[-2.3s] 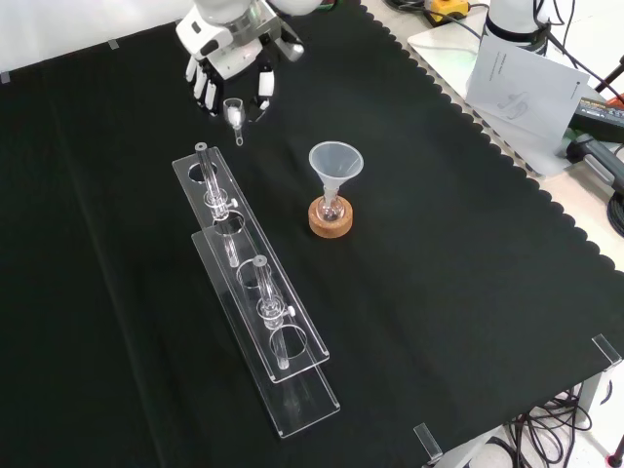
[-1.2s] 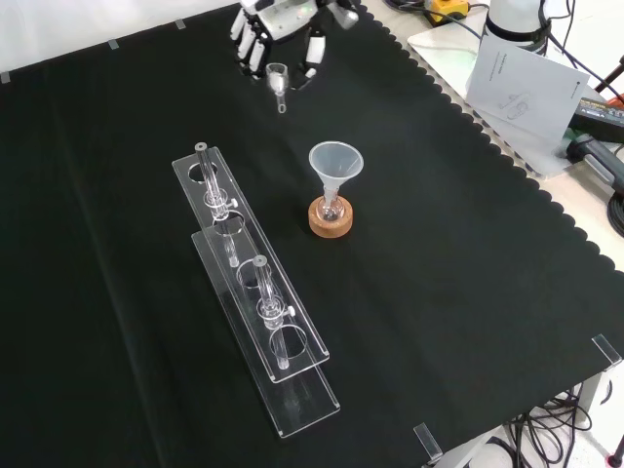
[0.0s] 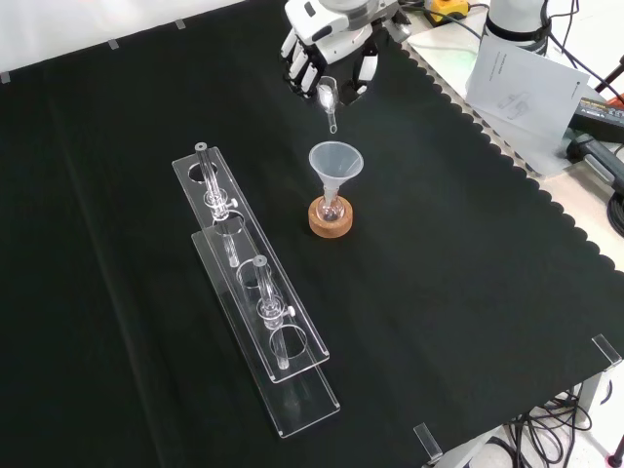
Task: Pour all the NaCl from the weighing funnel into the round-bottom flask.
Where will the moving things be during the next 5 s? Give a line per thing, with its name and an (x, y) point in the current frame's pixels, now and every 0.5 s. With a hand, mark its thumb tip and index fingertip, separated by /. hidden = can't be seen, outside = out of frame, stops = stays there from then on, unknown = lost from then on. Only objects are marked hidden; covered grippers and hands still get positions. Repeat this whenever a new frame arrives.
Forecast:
glass weighing funnel: (329, 100) (329, 106) (330, 108) (331, 110) (331, 110) (332, 108) (334, 104) (336, 100) (333, 103) (327, 111) (339, 125)
five-fingered robot hand: (345, 101)/(312, 99) (345, 106)/(312, 104) (346, 108)/(313, 106) (348, 110)/(313, 107) (348, 110)/(313, 108) (348, 108)/(314, 106) (351, 103)/(316, 100) (353, 98)/(319, 94) (350, 101)/(316, 97) (344, 108)/(309, 107) (356, 119)/(321, 120)

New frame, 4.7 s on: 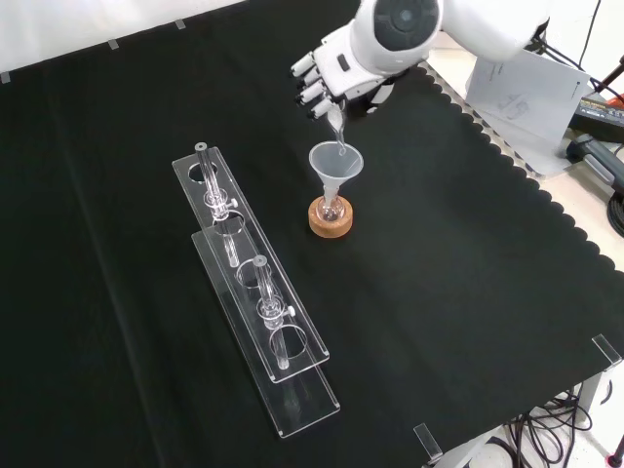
five-fingered robot hand: (353, 116)/(318, 116) (354, 118)/(319, 120) (349, 117)/(315, 120) (349, 117)/(315, 120) (348, 115)/(314, 118) (349, 116)/(315, 120) (350, 117)/(317, 122) (351, 116)/(317, 122) (350, 113)/(316, 119) (349, 108)/(315, 113) (348, 102)/(313, 103)

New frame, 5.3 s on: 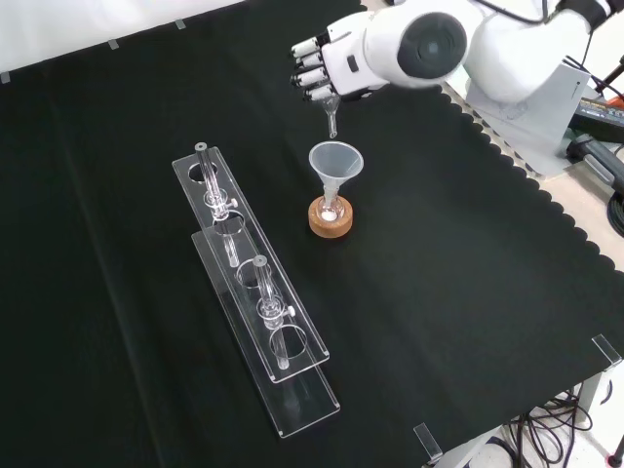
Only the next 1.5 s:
glass weighing funnel: (331, 107) (323, 85) (307, 57) (289, 45)
five-fingered robot hand: (347, 97)/(312, 97) (341, 82)/(305, 76) (326, 59)/(290, 50) (307, 49)/(270, 36)

